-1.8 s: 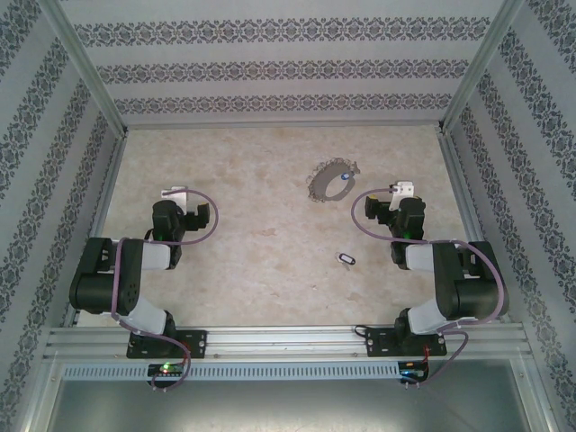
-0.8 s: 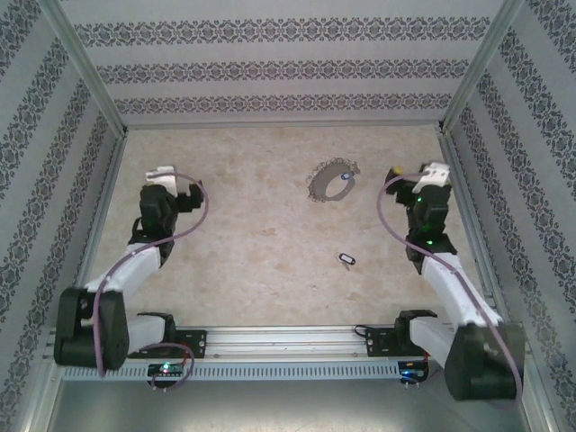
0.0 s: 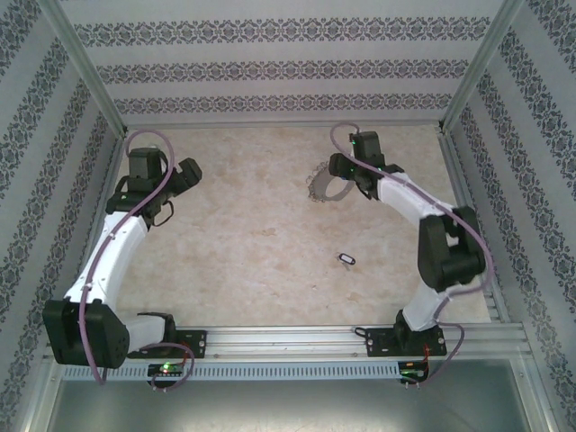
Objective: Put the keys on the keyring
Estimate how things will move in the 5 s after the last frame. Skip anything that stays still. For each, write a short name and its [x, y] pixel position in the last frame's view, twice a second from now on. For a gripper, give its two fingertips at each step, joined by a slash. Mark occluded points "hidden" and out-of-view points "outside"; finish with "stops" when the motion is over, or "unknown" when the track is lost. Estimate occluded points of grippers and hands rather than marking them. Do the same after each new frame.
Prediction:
metal keyring holder with blue-tagged key: [332, 180] [332, 180] [327, 183] [291, 211] [262, 235] stops
robot's left gripper: [165, 186]/[193, 170] [176, 195]/[203, 180] [179, 195]/[206, 180] [178, 195]/[205, 179] [184, 199]/[210, 184] [205, 191]/[232, 183] [204, 203]/[233, 197] [206, 210]/[234, 201] [194, 212]/[224, 202] [195, 218]/[225, 208] [184, 223]/[212, 208]
robot's right gripper: [336, 163]/[354, 166] [317, 177]/[335, 178] [306, 185]/[329, 188] [262, 219]/[286, 216] [253, 240]/[278, 234] [279, 225]/[291, 225] [270, 244]/[282, 241] [275, 202]/[286, 200] [256, 214]/[264, 211] [263, 228]/[271, 224] [262, 237]/[267, 233]

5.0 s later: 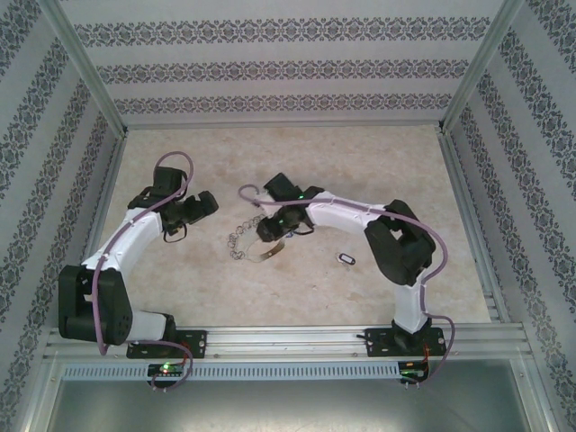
robot's left gripper: [185, 223]/[212, 208] [189, 226]/[215, 211] [191, 231]/[216, 216] [191, 232]/[216, 217] [191, 232]/[216, 217] [191, 232]/[216, 217] [205, 221]/[230, 210] [248, 225]/[268, 240] [265, 238]/[280, 264] [258, 225]/[269, 245] [259, 229]/[262, 235]
robot's right gripper: [263, 236]/[269, 232] [294, 219]/[305, 222] [289, 209]/[298, 204] [286, 226]/[291, 222] [285, 233]/[290, 229] [285, 235]/[288, 233] [284, 237]/[284, 237] [282, 229]/[282, 229] [284, 220]/[284, 220] stops

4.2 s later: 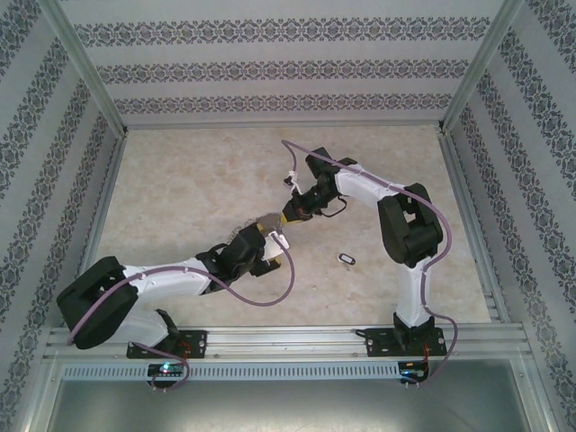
metal keyring holder with blue-tagged key: [256, 234] [258, 231] [259, 228] [259, 225] [264, 204] [270, 195] [277, 207] [274, 210] [270, 212] [267, 210] [264, 210]
robot's left gripper: [262, 231]/[275, 256] [258, 228]/[264, 244] [262, 225]/[264, 228] [265, 220]/[266, 221] [264, 202]/[265, 203] [270, 196]/[270, 197] [278, 212]/[278, 212] [278, 217]/[278, 218] [271, 214]/[271, 215] [269, 214]/[269, 215] [266, 213]/[266, 214]
robot's right gripper: [284, 222]/[284, 222] [286, 219]/[286, 219] [286, 218]/[286, 218] [283, 211]/[288, 212] [300, 194]/[307, 194] [317, 209]/[324, 205] [311, 230]/[318, 218] [302, 243]/[309, 226] [293, 238]/[302, 223] [293, 227]/[306, 211] [285, 230]/[302, 211]

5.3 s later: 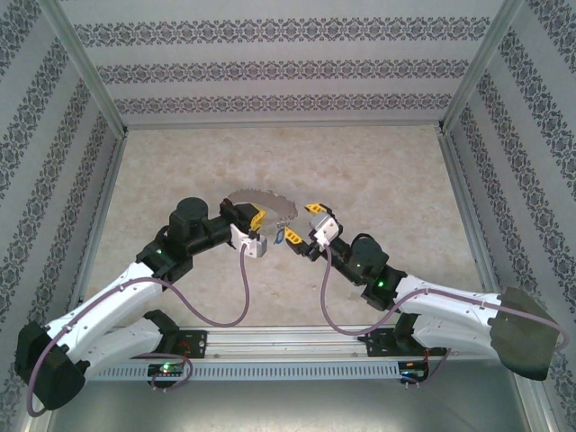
metal keyring holder with blue-tagged key: [262, 210] [263, 213] [265, 210] [265, 204] [266, 206] [273, 206] [277, 206] [267, 203] stops
robot's left gripper: [265, 213]/[265, 214] [263, 211]/[263, 212] [266, 204]/[266, 205] [270, 199]/[270, 200] [272, 187]/[273, 187] [282, 189]/[282, 189] [280, 191]/[281, 191] [265, 186]/[265, 186] stops
robot's right gripper: [287, 227]/[305, 208] [306, 218]/[327, 202] [313, 231]/[329, 212] [309, 238]/[323, 218] [304, 241]/[314, 224] [297, 235]/[304, 222] [292, 229]/[300, 215] [294, 227]/[304, 212] [293, 228]/[296, 223] [281, 227]/[284, 220] [280, 224]/[286, 213]

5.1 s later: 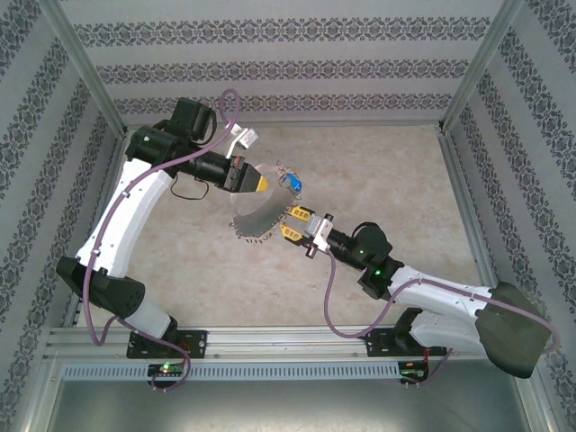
robot's right gripper: [280, 224]/[286, 213] [282, 229]/[285, 221] [283, 234]/[287, 225] [284, 234]/[289, 222] [282, 231]/[288, 219] [281, 232]/[286, 218] [281, 234]/[284, 223] [279, 237]/[283, 224] [280, 230]/[284, 221] stops

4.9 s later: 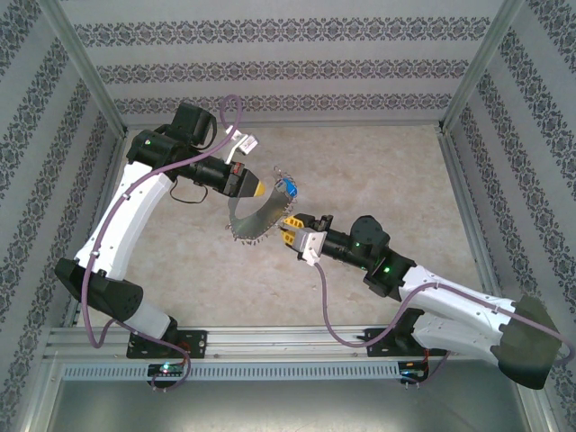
robot's right gripper: [281, 230]/[283, 222] [281, 229]/[284, 222] [281, 228]/[283, 221] [280, 228]/[283, 222] [281, 228]/[283, 221] [281, 228]/[283, 223] [278, 229]/[280, 222] [276, 228]/[279, 219] [279, 219]/[281, 213] [282, 215]/[286, 208] [283, 221]/[286, 215]

